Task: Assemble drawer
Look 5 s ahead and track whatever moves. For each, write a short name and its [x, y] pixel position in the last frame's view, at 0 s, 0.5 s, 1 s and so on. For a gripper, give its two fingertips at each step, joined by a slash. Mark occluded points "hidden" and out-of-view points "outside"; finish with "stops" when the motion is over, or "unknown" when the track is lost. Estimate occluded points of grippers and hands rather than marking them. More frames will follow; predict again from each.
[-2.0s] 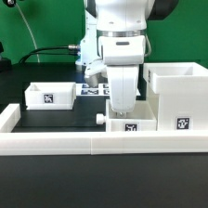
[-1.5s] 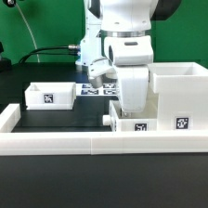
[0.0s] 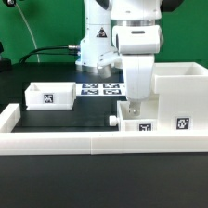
white drawer with knob: [142, 121] [142, 121] [142, 121] [142, 121] [154, 121] [168, 120] [171, 120] stops
gripper: [134, 113]/[132, 103] [117, 99]/[115, 89] [102, 105]/[101, 93] [94, 123]/[93, 109] [115, 125]/[115, 110] [133, 124]/[133, 109] [122, 124]/[125, 109] [89, 112]/[95, 98] [78, 103]/[88, 90] [67, 96]/[87, 85] [54, 81]/[82, 74]

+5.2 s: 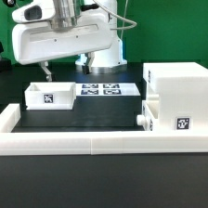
gripper: [54, 80]/[83, 74] [54, 82]/[84, 78] [54, 87]/[82, 84] [54, 88]/[82, 84] [54, 88]/[82, 84] [54, 89]/[82, 85] [59, 93]/[86, 90] [59, 99]/[86, 96] [60, 99]/[86, 97] [60, 99]/[87, 97] [68, 98]/[78, 97]

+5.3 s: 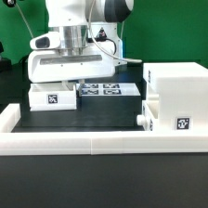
white drawer with knob: [53, 97] [57, 91] [61, 85] [66, 82] [76, 88] [84, 87] [110, 92] [113, 95] [118, 97] [124, 98] [129, 99]
gripper: [72, 98]/[74, 97] [74, 97]/[76, 96] [81, 79]/[83, 79] [80, 79]/[82, 78] [81, 84]/[82, 83] [79, 84]/[80, 84] [94, 89]/[94, 88] [101, 93]/[100, 93] [107, 93]/[107, 93] [112, 95]/[112, 95] [115, 96]/[115, 95]

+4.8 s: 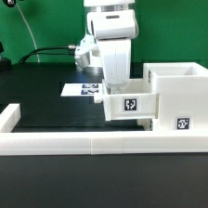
white drawer with knob: [128, 99] [130, 99] [131, 99] [131, 98] [134, 99] [138, 99] [139, 99] [138, 99] [137, 99] [137, 99] [141, 99]
gripper: [114, 96]/[113, 96] [116, 96]/[116, 95] [118, 96]/[118, 96] [122, 96]/[122, 95] [119, 96]/[119, 95] [125, 97]/[124, 96] [125, 98]/[123, 94] [117, 82]/[114, 75] [92, 73]/[92, 65] [86, 91]/[85, 80] [94, 101]/[96, 88]

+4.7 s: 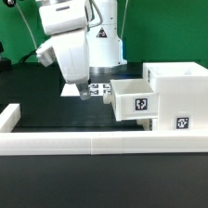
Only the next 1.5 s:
white drawer with knob: [137, 99] [143, 98] [161, 98] [172, 98]
gripper: [85, 97]/[85, 85] [103, 102]/[105, 90] [122, 101]/[125, 88] [131, 103]/[133, 88]

